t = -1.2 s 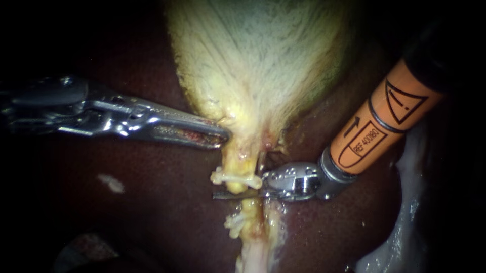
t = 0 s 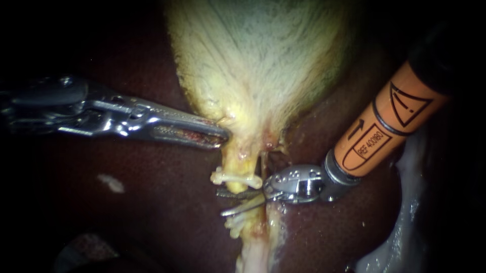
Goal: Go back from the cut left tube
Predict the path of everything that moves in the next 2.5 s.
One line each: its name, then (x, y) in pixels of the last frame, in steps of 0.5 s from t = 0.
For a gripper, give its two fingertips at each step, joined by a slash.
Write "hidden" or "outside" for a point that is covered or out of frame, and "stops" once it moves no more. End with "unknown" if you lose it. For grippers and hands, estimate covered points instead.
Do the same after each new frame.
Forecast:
left gripper: (230, 134)/(226, 143) (230, 135)/(226, 143) (230, 136)/(226, 144) (230, 136)/(226, 144) (238, 143)/(232, 152) (248, 154)/(244, 162)
right gripper: (216, 192)/(222, 215) (235, 193)/(247, 223) (259, 195)/(278, 234) (308, 158)/(320, 199) (307, 153)/(317, 196) (305, 153)/(317, 196)

